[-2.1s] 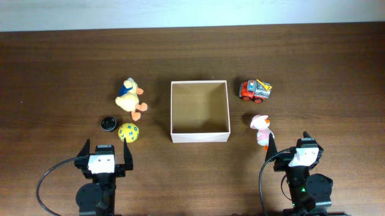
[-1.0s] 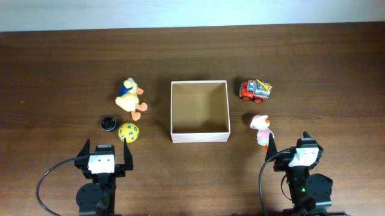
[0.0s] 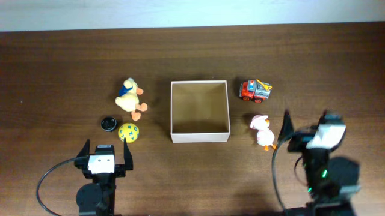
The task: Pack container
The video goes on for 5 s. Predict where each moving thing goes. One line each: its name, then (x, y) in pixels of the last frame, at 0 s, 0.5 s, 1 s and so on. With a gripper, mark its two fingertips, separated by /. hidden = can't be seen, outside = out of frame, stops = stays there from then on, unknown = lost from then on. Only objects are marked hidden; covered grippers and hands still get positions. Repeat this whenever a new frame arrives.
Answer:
red toy truck: (255, 91) (255, 91) (255, 91) (255, 91) (255, 91) (255, 91) (256, 91) (256, 91) (255, 87) (257, 75) (246, 67)
robot's right gripper: (287, 110)/(324, 110) (287, 48)/(327, 41) (263, 62)/(290, 41) (253, 89)/(265, 64) (251, 94)/(260, 70) (249, 99)/(258, 76) (252, 99)/(261, 78) (250, 102)/(260, 81) (250, 101)/(257, 85) (253, 84)/(259, 72) (249, 63)/(255, 49)

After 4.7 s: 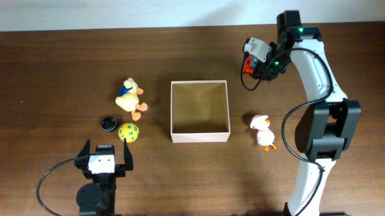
red toy truck: (259, 68) (237, 66) (215, 77) (206, 92) (205, 97) (204, 101) (203, 104) (202, 112) (202, 114) stops
robot's right gripper: (254, 76)/(260, 64) (237, 62)/(242, 47) (206, 90)/(207, 74) (204, 97)/(205, 82) (204, 106)/(205, 92) (203, 107)/(204, 93) (202, 112)/(203, 99) (202, 115)/(203, 97) (203, 115)/(204, 95) (199, 101)/(201, 90) (198, 113)/(199, 111)

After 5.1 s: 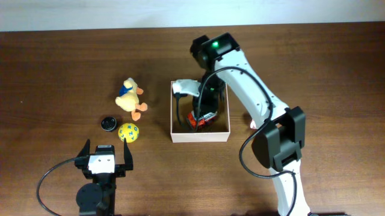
red toy truck: (202, 116) (202, 116) (202, 116) (203, 116) (202, 112) (202, 108) (202, 103) (202, 100) stops
robot's right gripper: (196, 118)/(197, 116) (194, 125)/(194, 125) (195, 129)/(195, 129) (199, 129)/(199, 129) (200, 120)/(200, 120) (206, 116)/(206, 116) (206, 109)/(206, 109) (206, 105)/(206, 105) (203, 106)/(203, 106) (186, 98)/(186, 98) (179, 87)/(179, 87)

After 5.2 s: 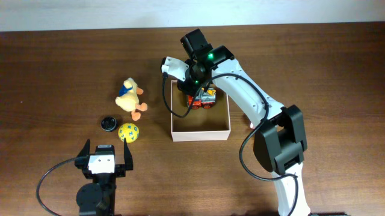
red toy truck: (202, 98) (202, 98) (202, 98) (202, 98) (202, 98) (203, 98) (207, 98) (209, 98) stops
robot's right gripper: (179, 87)/(179, 87) (180, 91)/(180, 91) (192, 89)/(192, 89) (190, 92)/(190, 92) (190, 96)/(190, 96) (192, 96)/(192, 96) (196, 95)/(196, 95) (198, 95)/(198, 95) (192, 90)/(195, 80) (186, 71)/(201, 52) (221, 65)/(249, 53)

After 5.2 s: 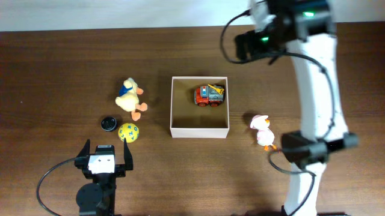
pink and white toy duck: (263, 132) (263, 132) (263, 132) (263, 132) (264, 113) (258, 95) (224, 80) (215, 87) (212, 101) (213, 105) (214, 108)
robot's right gripper: (236, 55)/(267, 47) (268, 86)/(302, 83) (260, 119)/(289, 115) (254, 137)/(280, 133) (260, 133)/(265, 132) (261, 90)/(263, 90) (221, 82)/(223, 81) (213, 100)/(215, 99) (212, 107)/(214, 106) (212, 111)/(214, 110) (208, 114)/(221, 110)

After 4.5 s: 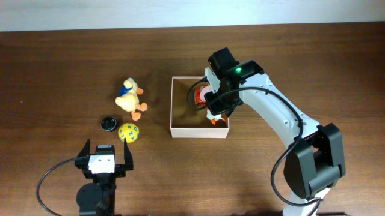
pink and white toy duck: (213, 105) (214, 108) (212, 112) (210, 116) (211, 115) stops
robot's right gripper: (212, 111)/(214, 110) (208, 114)/(221, 110) (206, 113)/(221, 109) (201, 108)/(201, 108) (196, 118)/(196, 118) (207, 115)/(208, 115) (202, 103)/(202, 103) (179, 85)/(202, 74) (221, 51)/(249, 43) (282, 49)/(313, 49) (288, 49)/(319, 50)

